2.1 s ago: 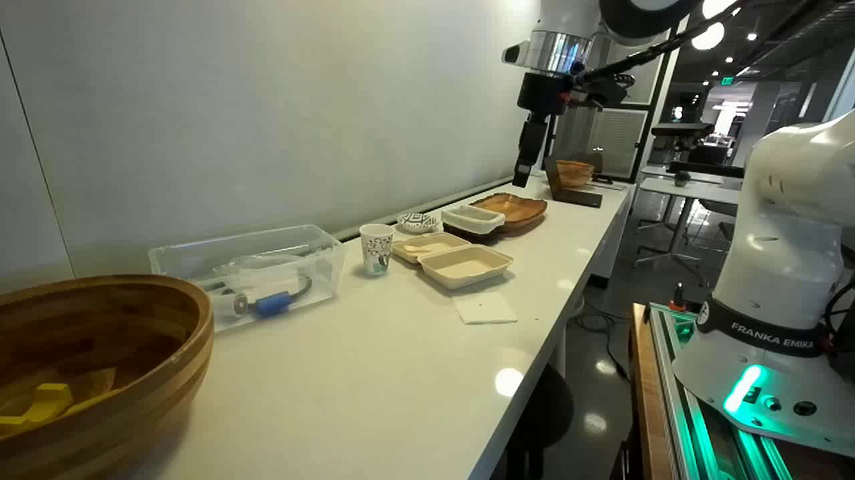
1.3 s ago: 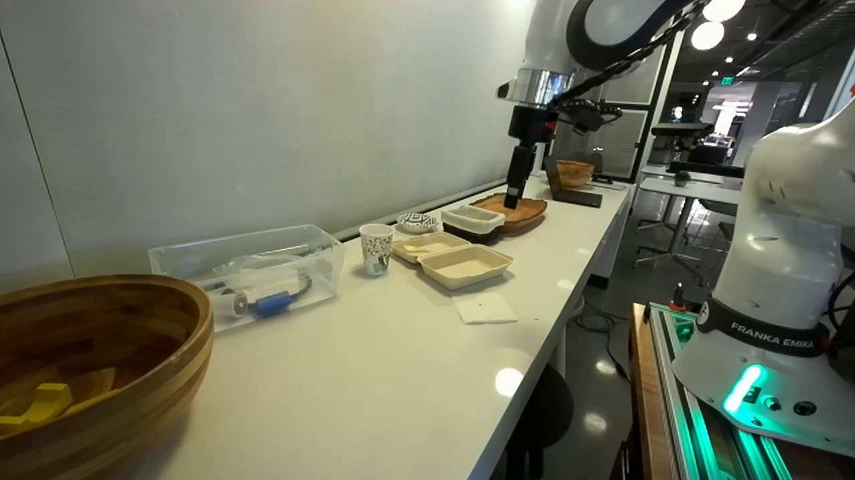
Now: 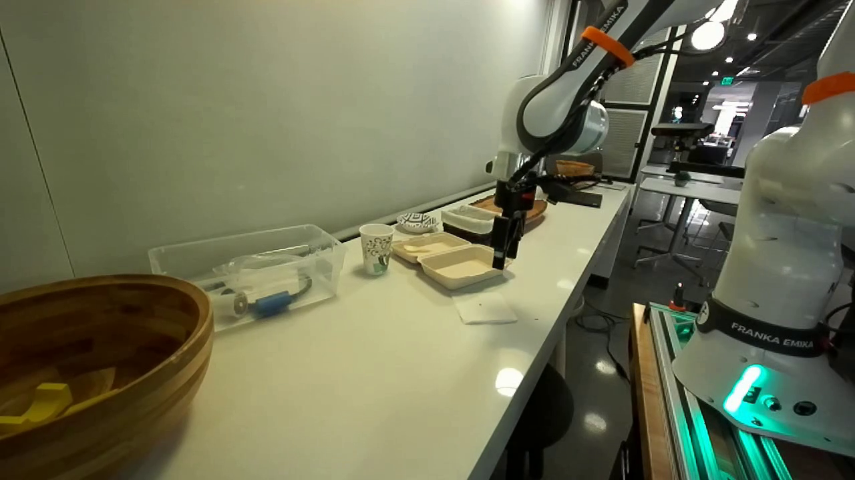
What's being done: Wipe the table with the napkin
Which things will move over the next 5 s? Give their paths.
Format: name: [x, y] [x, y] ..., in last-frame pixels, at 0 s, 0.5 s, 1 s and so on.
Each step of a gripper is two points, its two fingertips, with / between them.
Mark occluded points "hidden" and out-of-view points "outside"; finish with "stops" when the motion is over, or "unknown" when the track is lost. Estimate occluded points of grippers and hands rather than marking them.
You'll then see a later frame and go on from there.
white paper napkin: [485, 308] [485, 308] [485, 308] [485, 308] [485, 303] [466, 307] [434, 307] [406, 303] [387, 300] [377, 301] [354, 311]
gripper: [509, 258]/[498, 269] [501, 278]/[487, 292] [501, 292]/[487, 307] [497, 302]/[486, 315] [491, 309]/[488, 314] [479, 327]/[479, 328] [429, 318]/[429, 318] [398, 315]/[398, 315] [397, 314]/[397, 314] [384, 312]/[384, 312] [365, 322]/[365, 322]

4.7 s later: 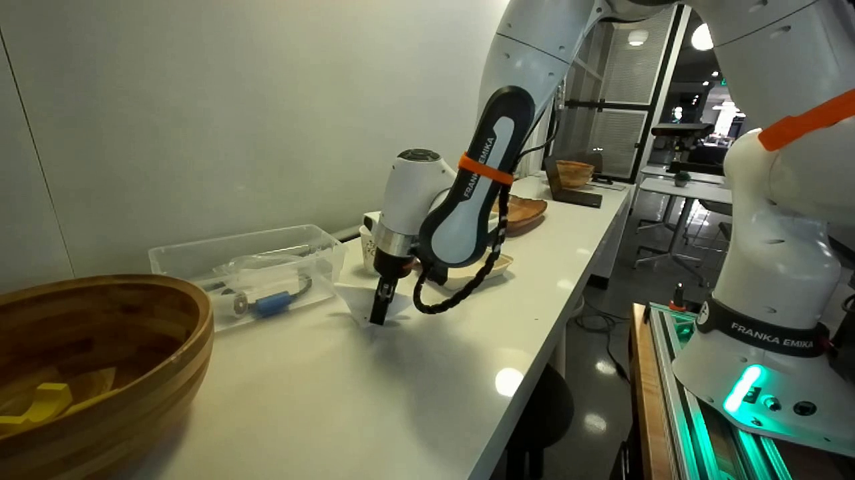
white paper napkin: [371, 305] [339, 317] [336, 326] [350, 328] [359, 327] [354, 330] [354, 331] [352, 330] [346, 326] [338, 328] [301, 334]
gripper: [379, 315]/[379, 315] [348, 324]/[348, 324] [331, 338]/[331, 338] [373, 334]/[373, 334] [374, 331]/[373, 338] [363, 296]/[356, 318] [363, 301]/[355, 328] [357, 315]/[349, 336] [347, 321]/[344, 330] [342, 328]/[342, 328] [304, 333]/[304, 333]

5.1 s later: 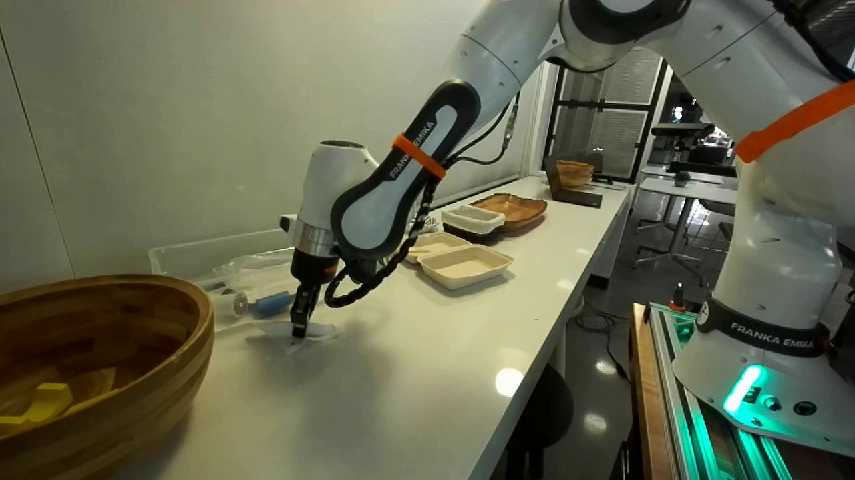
white paper napkin: [295, 335] [287, 339] [273, 370] [303, 342] [296, 349] [279, 366] [292, 355] [299, 341] [270, 356] [278, 362] [331, 334]
gripper: [299, 333]/[299, 334] [289, 334]/[289, 334] [272, 371]/[271, 371] [308, 337]/[308, 338] [297, 339]/[297, 340] [265, 371]/[265, 372] [305, 349]/[305, 350] [303, 338]/[303, 338] [265, 358]/[265, 358] [279, 364]/[279, 364] [330, 337]/[330, 337]

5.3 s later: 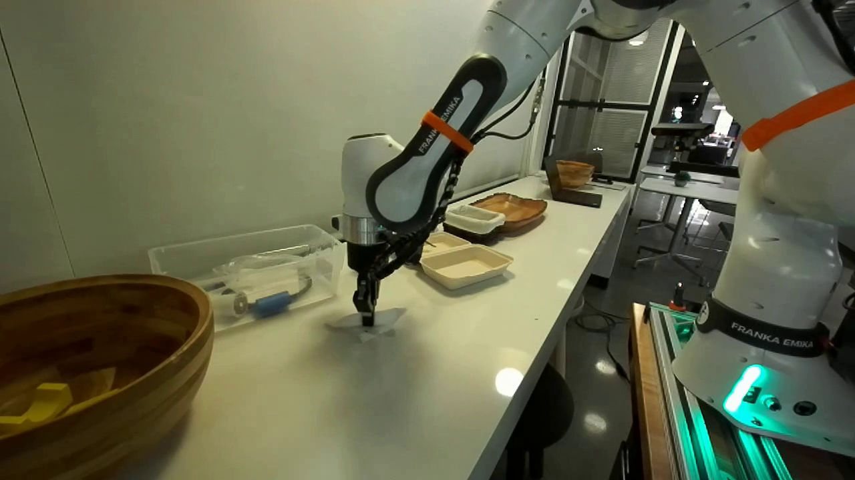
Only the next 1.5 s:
white paper napkin: [366, 321] [387, 284] [397, 288] [398, 289]
gripper: [367, 324]/[366, 324] [388, 281]/[388, 281] [393, 268]/[385, 280] [376, 256]/[355, 273]

